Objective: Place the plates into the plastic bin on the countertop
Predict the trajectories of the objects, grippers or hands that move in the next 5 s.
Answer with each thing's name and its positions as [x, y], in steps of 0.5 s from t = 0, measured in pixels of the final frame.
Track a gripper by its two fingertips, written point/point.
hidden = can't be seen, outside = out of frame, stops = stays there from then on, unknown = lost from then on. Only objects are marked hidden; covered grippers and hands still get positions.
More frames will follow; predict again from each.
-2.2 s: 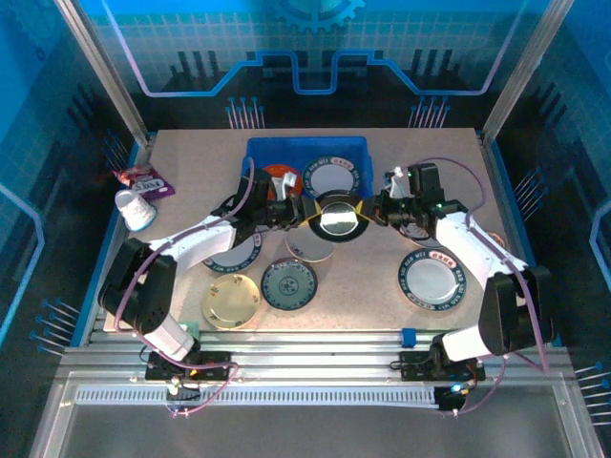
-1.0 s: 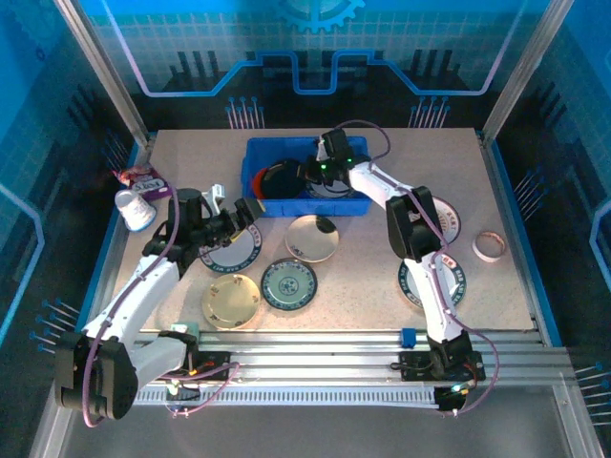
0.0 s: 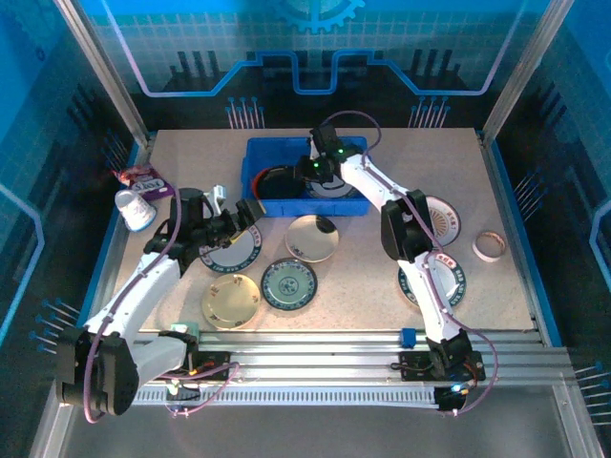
robot's left gripper: [245, 228]/[264, 211] [244, 226]/[263, 210] [246, 225]/[267, 211] [243, 231]/[270, 219] [233, 243]/[260, 230] [246, 232]/[271, 220] [267, 223]/[289, 213] [274, 219]/[296, 209] [275, 218]/[297, 209] stops
robot's right gripper: [297, 176]/[305, 177] [300, 170]/[310, 171] [306, 165]/[319, 166] [320, 195]/[332, 195] [335, 236]/[348, 236] [413, 227]/[427, 238] [452, 234]/[463, 247] [452, 234]/[460, 245] [449, 233]/[455, 243] [446, 229]/[449, 233] [447, 226]/[447, 226]

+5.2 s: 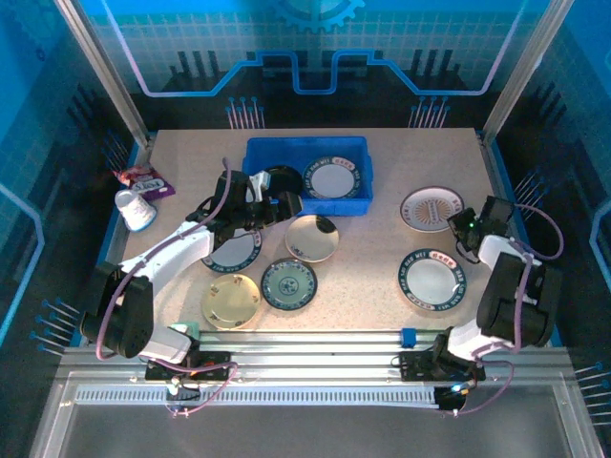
white plate with orange sunburst: [432, 209] [429, 177] [379, 182] [328, 187] [327, 181] [326, 174] [323, 169] [321, 166] [325, 168] [327, 174] [331, 173]
robot's left gripper: [279, 215]/[301, 206] [281, 215]/[303, 206] [288, 208]/[307, 197] [293, 203]/[308, 193] [303, 194]/[304, 193] [302, 185]/[303, 184] [306, 163]/[307, 163] [303, 169]/[304, 168] [305, 166]/[312, 162] [300, 164]/[316, 155] [306, 164]/[326, 154]
robot's right gripper: [453, 222]/[453, 222] [454, 192]/[454, 192] [387, 195]/[388, 196] [362, 189]/[362, 189] [357, 192]/[360, 194] [391, 182]/[409, 193] [411, 191]/[428, 203] [410, 196]/[425, 208] [408, 198]/[422, 211] stops

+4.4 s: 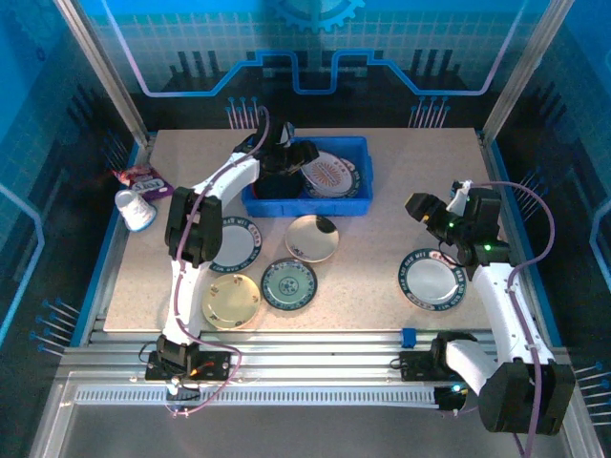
robot's left gripper: [301, 165]/[316, 157] [304, 164]/[323, 154] [300, 170]/[324, 160] [309, 170]/[335, 165] [365, 229]/[385, 232] [385, 247]/[396, 249] [388, 257]/[398, 259] [395, 264]/[405, 265] [399, 265]/[407, 266] [403, 266]/[408, 267] [396, 264]/[396, 264]
robot's right gripper: [408, 201]/[423, 214] [410, 201]/[426, 213] [410, 202]/[426, 214] [414, 202]/[430, 213] [422, 203]/[438, 216] [424, 208]/[438, 221] stops

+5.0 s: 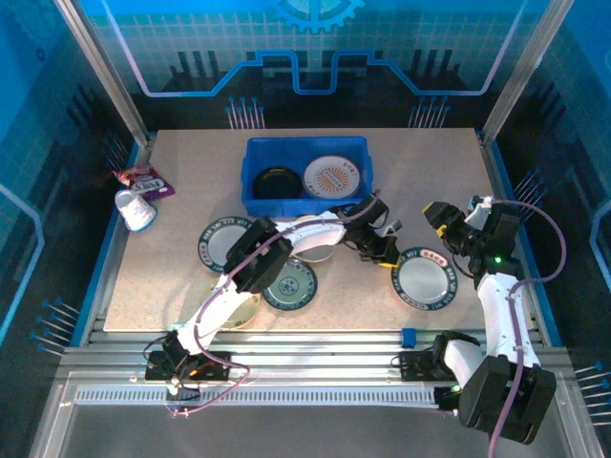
white plate with green lettered rim: [424, 279] [403, 252] [382, 225] [362, 201] [351, 191] [339, 180] [330, 172] stops
robot's left gripper: [396, 265]/[396, 265] [348, 208]/[349, 208] [342, 202]/[342, 202] [334, 200]/[334, 200] [297, 168]/[298, 167] [304, 169]/[304, 169] [310, 172]/[310, 172] [305, 176]/[320, 167] [296, 178]/[317, 169] [283, 163]/[308, 156] [283, 195]/[310, 194]
robot's right gripper: [425, 209]/[434, 223] [430, 198]/[439, 212] [403, 199]/[405, 202] [391, 198]/[392, 200] [395, 191]/[401, 201] [397, 191]/[403, 201] [395, 198]/[401, 208] [379, 208]/[387, 218] [360, 230]/[369, 237] [354, 241]/[364, 248] [350, 247]/[359, 253]

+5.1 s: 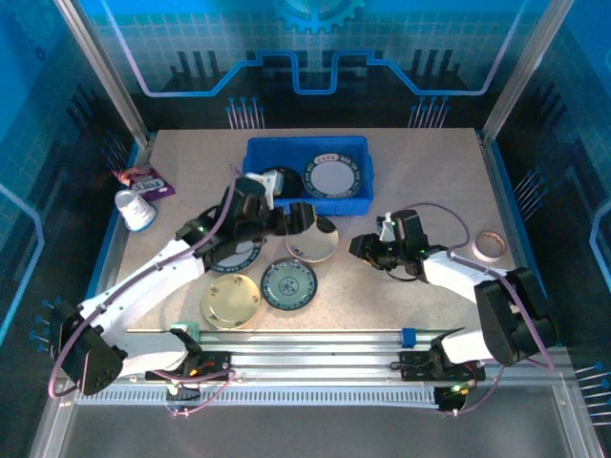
cream plate with black patch: [311, 239] [310, 238] [309, 238] [308, 238] [307, 238] [309, 237] [322, 232] [330, 226] [331, 222] [331, 214] [327, 190]
robot's left gripper: [285, 214]/[311, 212] [282, 249]/[306, 244] [284, 250]/[307, 245] [284, 250]/[307, 246] [285, 252]/[308, 248] [282, 250]/[306, 245] [281, 232]/[304, 228] [289, 232]/[306, 229] [308, 220]/[308, 219] [303, 225]/[314, 219] [277, 213]/[298, 206]
robot's right gripper: [349, 249]/[358, 254] [339, 248]/[345, 252] [329, 240]/[336, 244] [329, 242]/[335, 246] [328, 241]/[331, 243] [330, 241]/[330, 241] [346, 237]/[346, 237] [352, 232]/[353, 233] [348, 223]/[353, 226] [350, 220]/[350, 220] [346, 197]/[348, 197]

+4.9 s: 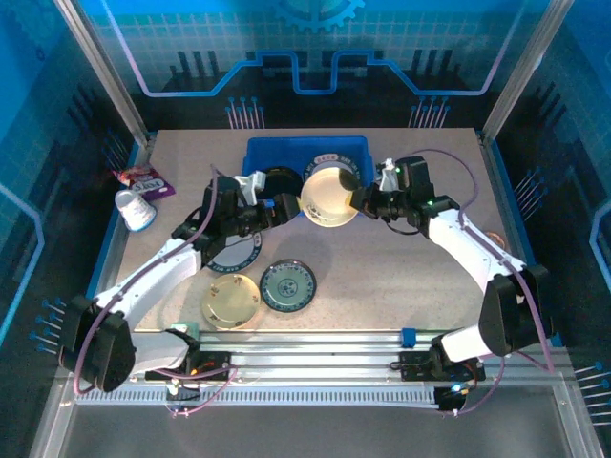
cream plate with black patch: [330, 197] [316, 165] [300, 168] [284, 171] [280, 177] [282, 181] stops
robot's left gripper: [280, 214]/[301, 206] [259, 230]/[281, 220] [243, 224]/[263, 211] [245, 226]/[265, 213] [247, 223]/[267, 209] [247, 223]/[267, 209] [247, 223]/[267, 209] [256, 220]/[277, 209] [264, 228]/[288, 220] [264, 235]/[288, 227] [261, 250]/[285, 241]
robot's right gripper: [348, 202]/[350, 203] [332, 169]/[333, 170] [307, 162]/[309, 163] [293, 175]/[294, 175] [290, 178]/[291, 178] [291, 180]/[300, 183] [296, 166]/[307, 168] [306, 181]/[315, 183] [301, 221]/[314, 221] [297, 254]/[309, 253] [308, 273]/[319, 272]

